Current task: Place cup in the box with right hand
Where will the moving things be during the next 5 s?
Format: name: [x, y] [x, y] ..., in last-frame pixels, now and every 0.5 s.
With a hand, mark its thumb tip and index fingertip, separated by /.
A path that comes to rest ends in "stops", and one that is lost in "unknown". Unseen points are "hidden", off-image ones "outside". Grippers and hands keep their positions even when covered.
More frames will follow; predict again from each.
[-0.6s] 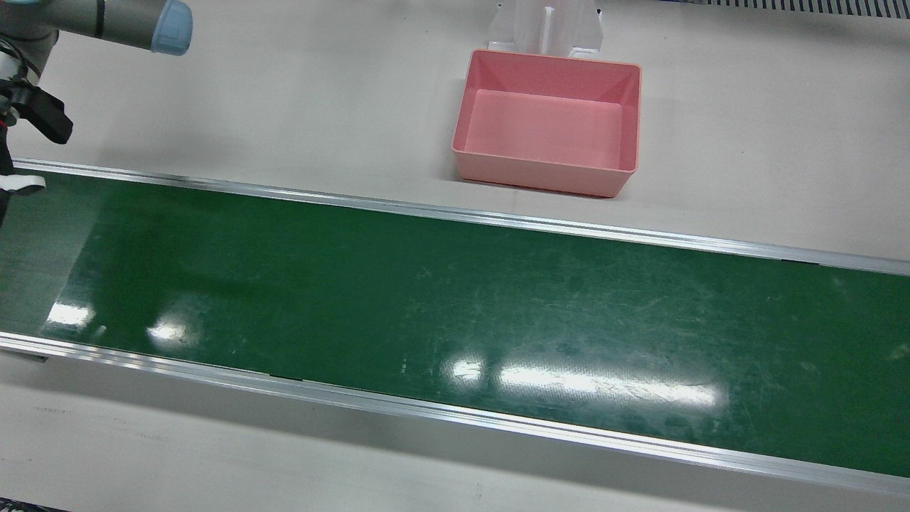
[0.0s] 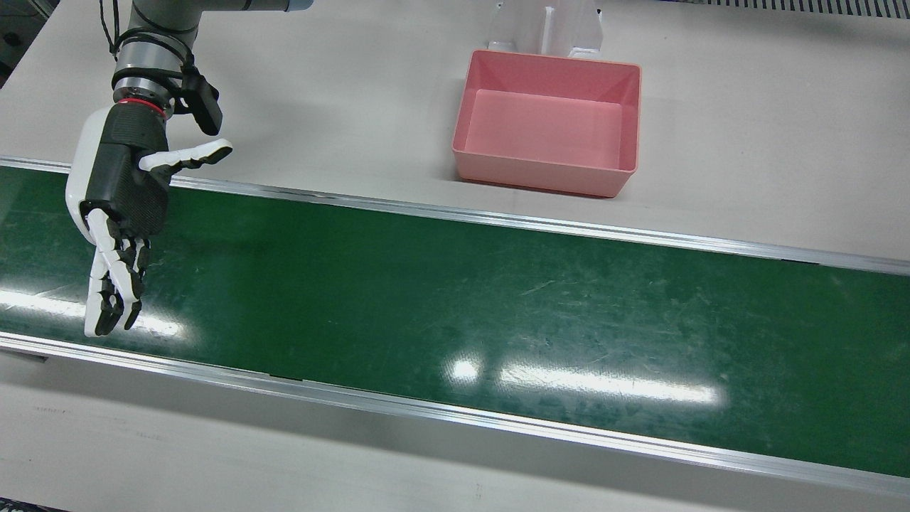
blue plastic cup: hidden hidden [748, 331] [696, 324] [592, 310] [488, 295] [389, 282] [314, 272] [248, 264] [211, 244] [264, 191]
robot hand: [229, 146]/[131, 321] [231, 158]/[140, 322] [233, 170]/[150, 323] [234, 178]/[155, 323] [234, 181]/[157, 323] [233, 184]/[158, 323] [237, 186]/[164, 324] [238, 198]/[175, 319] [237, 213]/[186, 311] [249, 211]/[211, 292] [299, 157]/[276, 239]

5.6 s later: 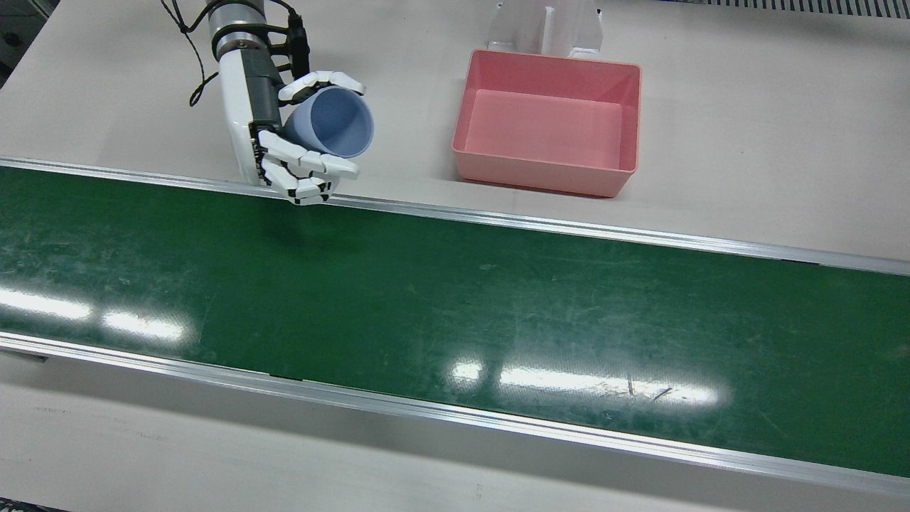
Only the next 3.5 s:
blue plastic cup: [330, 124] [402, 128] [474, 132] [546, 137] [557, 141] [569, 145] stops
robot hand: [361, 90]/[357, 172] [426, 63]/[426, 148] [490, 36]/[494, 125] [555, 9]/[563, 101] [477, 24]/[467, 136] [399, 40]/[371, 172] outside outside

